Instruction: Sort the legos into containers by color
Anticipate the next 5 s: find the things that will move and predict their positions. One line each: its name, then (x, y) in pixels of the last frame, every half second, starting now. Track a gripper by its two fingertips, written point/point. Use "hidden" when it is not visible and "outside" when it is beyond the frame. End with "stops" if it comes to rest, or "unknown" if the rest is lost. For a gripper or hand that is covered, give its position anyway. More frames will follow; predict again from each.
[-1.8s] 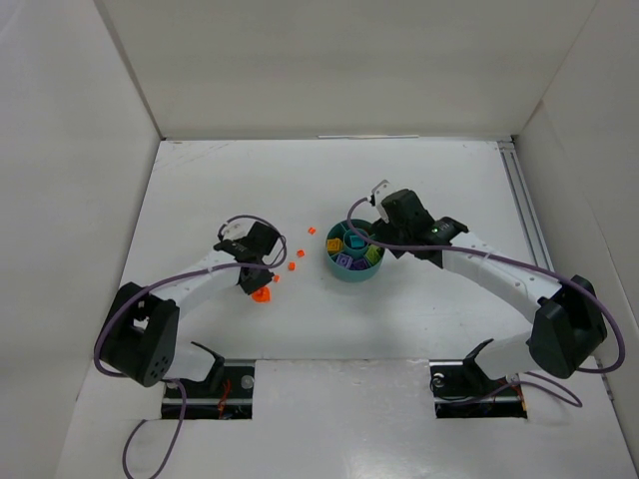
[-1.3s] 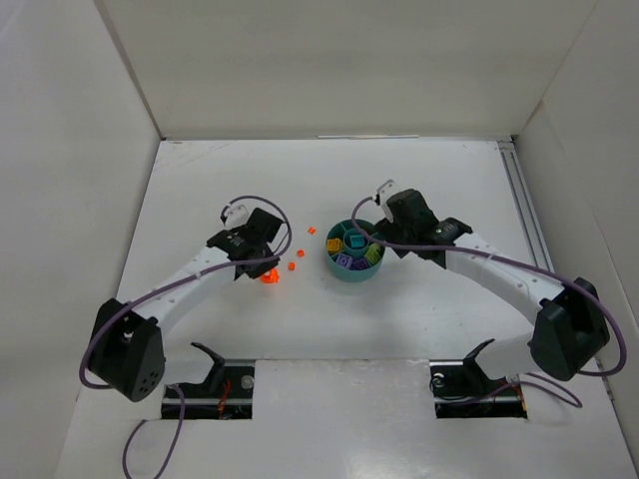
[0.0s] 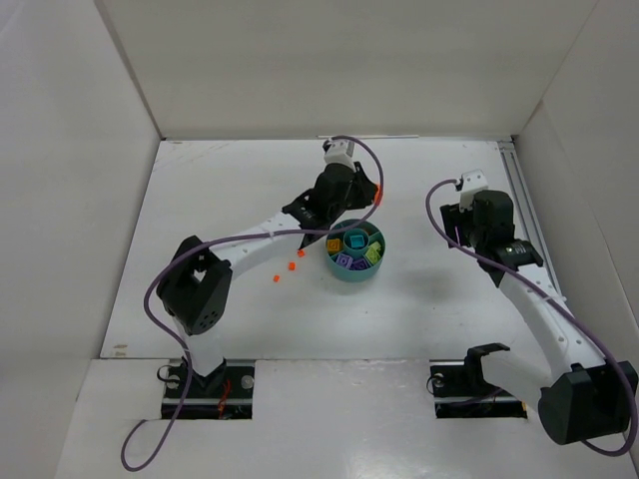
large orange lego piece: (375, 194) (374, 207) (372, 221) (370, 229) (369, 231) (368, 231) (366, 229) hidden (350, 227) hidden hidden
robot's left gripper: (370, 187)/(374, 187) (373, 204)/(377, 203) (368, 215)/(372, 215) (360, 220)/(370, 218) (359, 215)/(371, 214) (364, 215)/(375, 214) (359, 214)/(368, 213) (354, 216)/(363, 216) (346, 202)/(364, 201) (244, 252)/(274, 230) (215, 279)/(238, 247)
robot's right gripper: (453, 227)/(481, 220) (451, 229)/(479, 222) (449, 230)/(476, 222) (447, 232)/(474, 224) (445, 231)/(472, 222) (444, 232)/(471, 223) (444, 232)/(471, 224) (445, 232)/(471, 223) (440, 230)/(466, 219) (339, 243)/(349, 218) (289, 269)/(295, 252)

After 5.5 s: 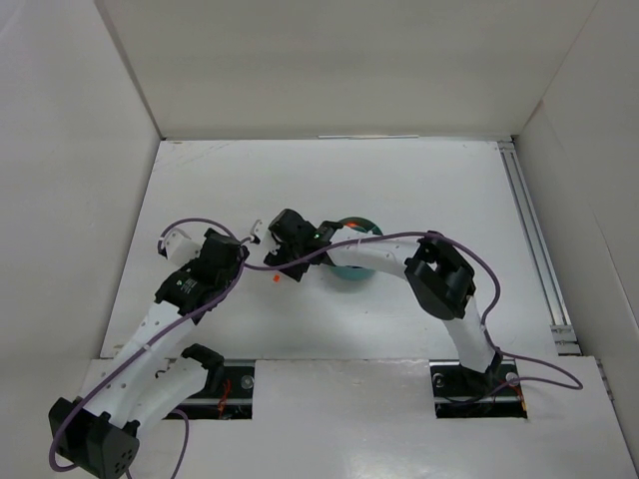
robot's left gripper: (215, 282)/(238, 251) (215, 283)/(238, 251) (215, 282)/(238, 251) (217, 280)/(241, 249) (235, 268)/(263, 245) (249, 273)/(279, 255) (256, 271)/(285, 253) (259, 275)/(287, 260) (268, 276)/(282, 270) (272, 280)/(284, 275) (274, 280)/(278, 278)
robot's right gripper: (289, 274)/(295, 260) (288, 273)/(295, 259) (289, 270)/(293, 261) (292, 265)/(294, 261) (338, 210)/(342, 206) (359, 215)/(363, 211) (358, 223)/(364, 216) (365, 219)/(378, 206) (402, 220)/(418, 210) (411, 219)/(428, 210) (414, 223)/(430, 213)

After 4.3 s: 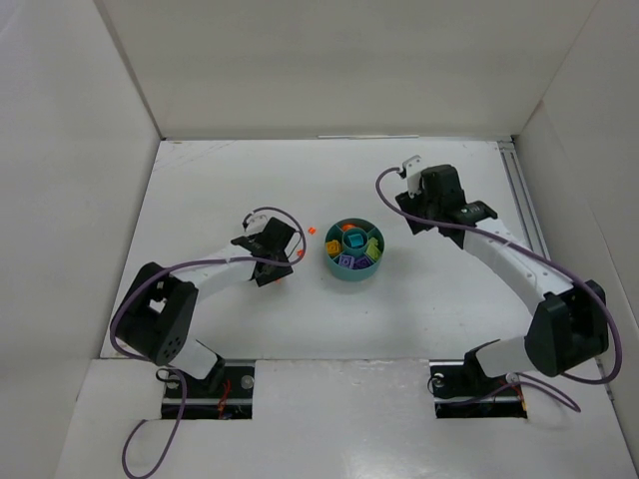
robot's left gripper: (271, 278)/(283, 273) (273, 280)/(279, 278) (277, 276)/(280, 275) (296, 231)/(300, 230) (353, 204)/(356, 204) (362, 216)/(366, 217) (357, 218)/(368, 220) (305, 218)/(342, 217) (223, 276)/(252, 250) stops
robot's right gripper: (411, 219)/(428, 209) (412, 224)/(429, 214) (416, 221)/(432, 212) (423, 221)/(441, 212) (441, 222)/(460, 215) (444, 223)/(463, 217) (443, 224)/(461, 217) (403, 221)/(423, 205) (301, 233)/(309, 208) (298, 254)/(305, 234) (299, 258)/(306, 243)

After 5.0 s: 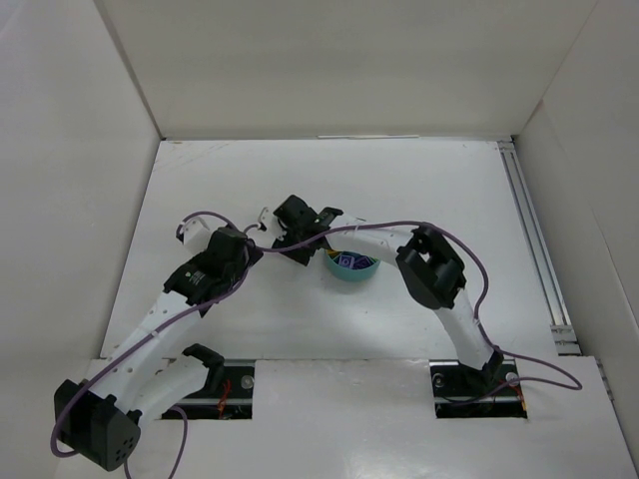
robot's left gripper: (225, 276)/(253, 250) (225, 276)/(254, 250) (225, 276)/(254, 250) (229, 272)/(258, 248) (241, 267)/(271, 245) (249, 261)/(280, 241) (276, 236)/(306, 223) (302, 228)/(318, 223) (308, 236)/(317, 234) (308, 233)/(318, 230) (308, 231)/(314, 230)
robot's right gripper: (299, 258)/(306, 243) (300, 255)/(303, 248) (299, 253)/(301, 249) (335, 205)/(337, 201) (361, 214)/(364, 211) (359, 218)/(367, 209) (384, 209)/(394, 200) (420, 217)/(431, 210) (425, 221)/(436, 215) stops

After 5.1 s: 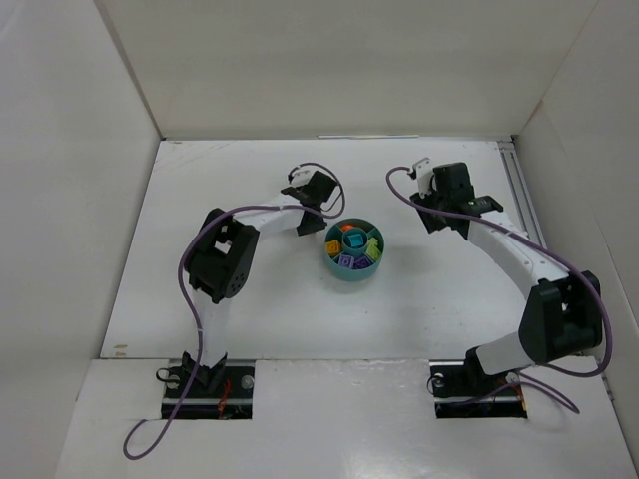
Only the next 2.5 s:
robot's left gripper: (308, 231)/(314, 230) (311, 213)/(318, 212) (350, 211)/(356, 212) (356, 217)/(364, 217) (335, 212)/(368, 214) (224, 239)/(257, 218)
robot's right gripper: (426, 221)/(437, 214) (429, 218)/(440, 211) (431, 220)/(442, 214) (430, 220)/(441, 214) (431, 218)/(443, 212) (455, 218)/(492, 208)

